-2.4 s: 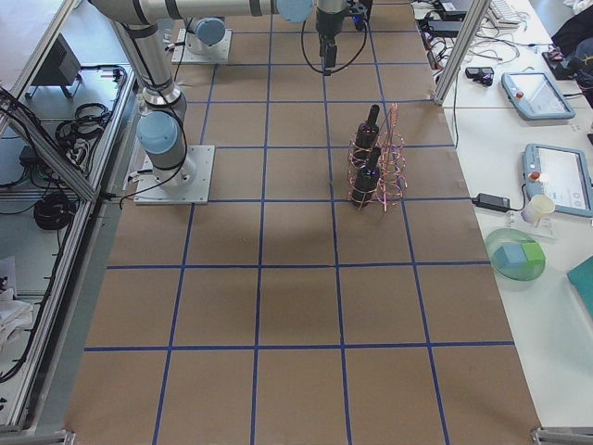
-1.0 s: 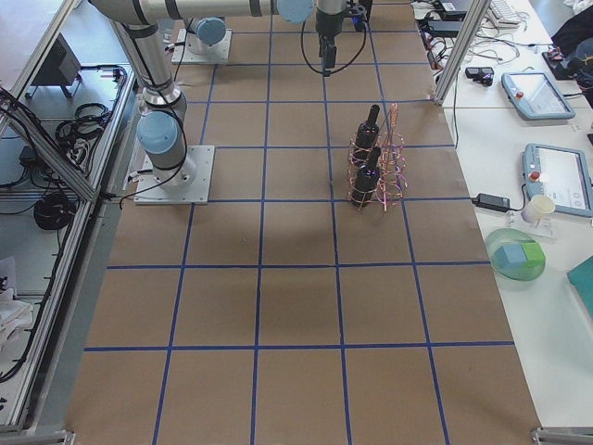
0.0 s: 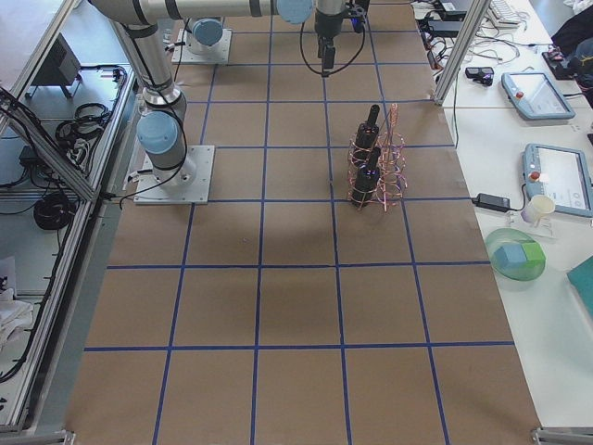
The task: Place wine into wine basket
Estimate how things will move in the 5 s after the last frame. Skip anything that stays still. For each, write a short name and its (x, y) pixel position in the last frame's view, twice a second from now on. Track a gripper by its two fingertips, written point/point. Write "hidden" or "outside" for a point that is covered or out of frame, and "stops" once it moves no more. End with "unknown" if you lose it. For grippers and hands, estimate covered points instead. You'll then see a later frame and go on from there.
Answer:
robot's left gripper: outside outside outside/(349, 4) (331, 15)/(335, 19) (327, 22)/(331, 26) (325, 24)/(329, 28) stops
robot's right gripper: (321, 59)/(325, 76) (320, 60)/(323, 78) (319, 61)/(323, 79) (319, 62)/(323, 80) (322, 62)/(326, 79) (329, 60)/(333, 78) (332, 60)/(336, 77) (336, 58)/(340, 76) stops

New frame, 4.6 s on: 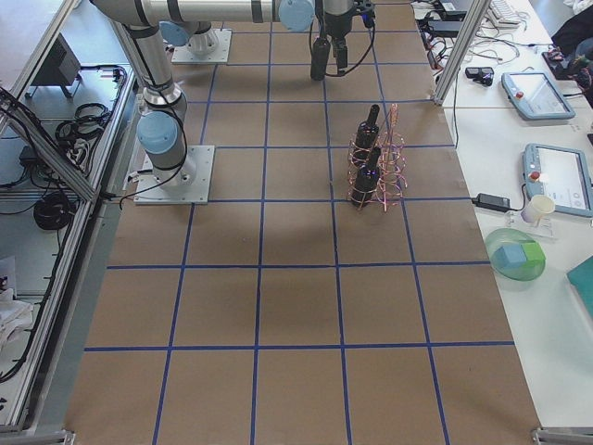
robot's left gripper: (324, 26)/(328, 30) (325, 27)/(329, 31) (326, 28)/(330, 32) (326, 28)/(330, 33) (325, 29)/(329, 34) (324, 23)/(332, 32) outside outside outside outside outside
robot's right gripper: (338, 57)/(343, 75) (339, 58)/(344, 76) (338, 61)/(342, 79) (337, 61)/(342, 79) (337, 61)/(342, 79) (337, 62)/(342, 79) (337, 60)/(338, 78) (337, 43)/(340, 60) (332, 21)/(335, 36) (321, 12)/(322, 27) (317, 12)/(317, 26)

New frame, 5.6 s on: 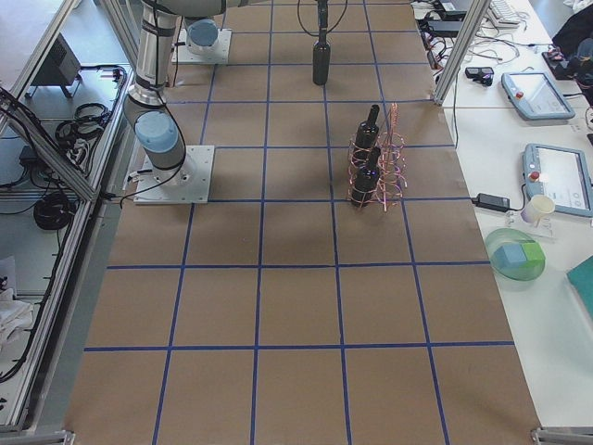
dark wine bottle: (321, 60) (321, 60) (321, 60) (321, 60) (321, 61) (322, 62) (325, 63) (332, 66) (331, 80) (334, 96) (349, 110)
robot's left gripper: outside outside outside outside outside outside outside outside outside outside/(315, 1) outside
robot's right gripper: (323, 22)/(324, 36) (323, 26)/(325, 40) (324, 30)/(325, 41) (324, 33)/(325, 41) (324, 35)/(324, 41) (324, 36)/(324, 41) (329, 37)/(330, 42) (336, 36)/(338, 41) (339, 46)/(342, 51) (337, 67)/(340, 73) (352, 83)/(356, 90)

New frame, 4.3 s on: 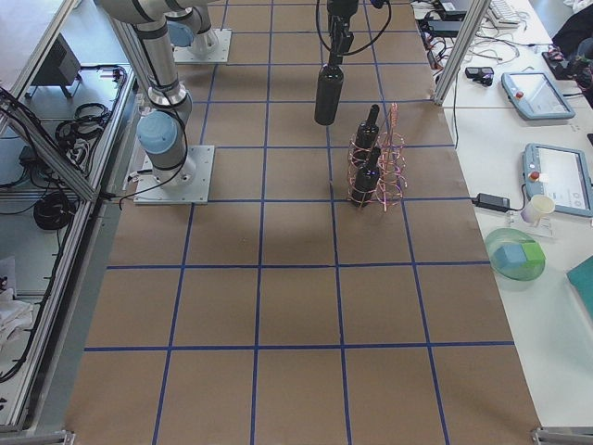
dark wine bottle: (329, 91) (344, 105) (358, 119) (367, 129) (368, 135) (369, 139) (369, 142) (370, 146) (369, 149) (369, 152) (368, 155)
robot's left gripper: outside/(315, 0) outside outside outside outside stops
robot's right gripper: (335, 58)/(338, 64) (345, 79)/(349, 86) (362, 89)/(367, 96) (375, 99)/(379, 106) (374, 107)/(378, 113) (373, 109)/(378, 116) (376, 111)/(380, 118) (375, 116)/(379, 123) (376, 121)/(380, 128) (375, 126)/(380, 132) (374, 128)/(379, 134)

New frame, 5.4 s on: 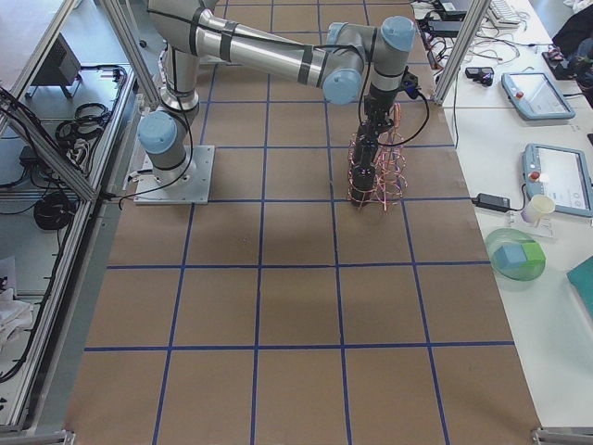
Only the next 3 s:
robot's right gripper: (370, 130)/(374, 137) (368, 131)/(372, 138) (365, 117)/(376, 134) (350, 91)/(358, 111) (336, 65)/(335, 83) (333, 49)/(333, 68) (335, 47)/(336, 67)

